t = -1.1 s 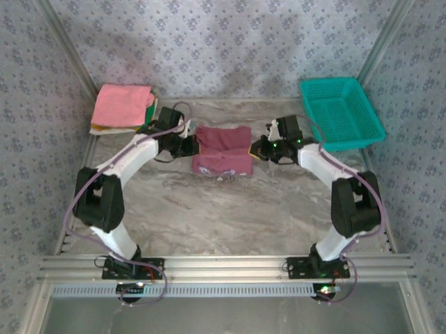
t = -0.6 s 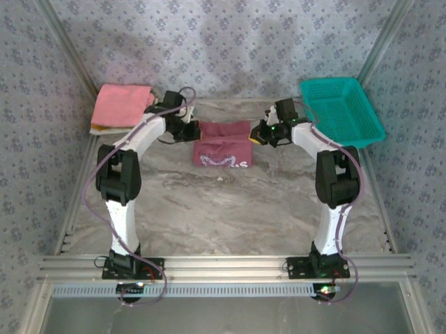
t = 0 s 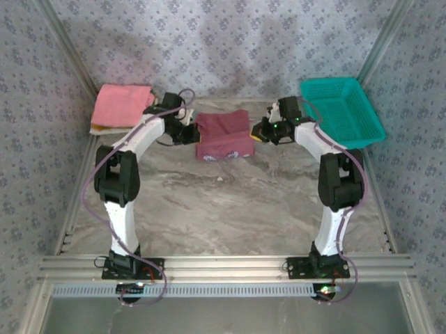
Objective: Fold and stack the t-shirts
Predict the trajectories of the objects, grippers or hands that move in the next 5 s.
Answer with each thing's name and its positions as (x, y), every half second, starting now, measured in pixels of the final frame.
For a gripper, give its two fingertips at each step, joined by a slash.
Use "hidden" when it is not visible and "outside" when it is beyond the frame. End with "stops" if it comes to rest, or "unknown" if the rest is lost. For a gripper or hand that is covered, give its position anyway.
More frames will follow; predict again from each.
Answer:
maroon t-shirt with white print: (224, 136) (222, 156) (222, 150) (222, 143) stops
robot's left gripper: (199, 141)/(199, 141) (196, 178)/(196, 178) (196, 146)/(196, 146) (195, 129)/(195, 129) (178, 107)/(192, 105) (209, 130)/(209, 130) (210, 144)/(210, 144) (185, 143)/(193, 138) (192, 154)/(201, 148) (200, 150)/(207, 145) (212, 147)/(213, 146)
robot's right gripper: (251, 134)/(252, 135) (252, 173)/(253, 173) (249, 141)/(249, 141) (248, 125)/(248, 125) (244, 99)/(249, 105) (233, 123)/(234, 124) (230, 144)/(231, 145) (230, 149)/(230, 149) stops

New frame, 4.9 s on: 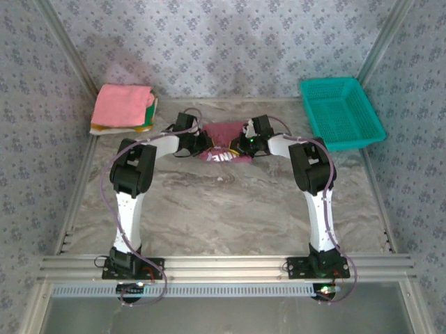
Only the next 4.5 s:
maroon t-shirt with white print: (224, 143) (209, 134) (194, 125) (169, 106) (145, 89) (130, 89) (122, 97) stops
robot's left gripper: (213, 147)/(213, 146) (196, 144)/(197, 143) (178, 116)/(179, 116) (157, 96)/(158, 96) (135, 82)/(136, 82) (114, 77)/(115, 77) (98, 106)/(111, 103) (71, 62)/(97, 58) (113, 153)/(138, 148) (122, 166)/(145, 161)
robot's right gripper: (229, 149)/(229, 149) (232, 143)/(236, 147) (247, 114)/(254, 120) (248, 121)/(256, 128) (251, 134)/(259, 141) (251, 134)/(260, 141) (249, 128)/(259, 134) (248, 121)/(263, 128) (297, 141)/(321, 146) (307, 152)/(331, 157)

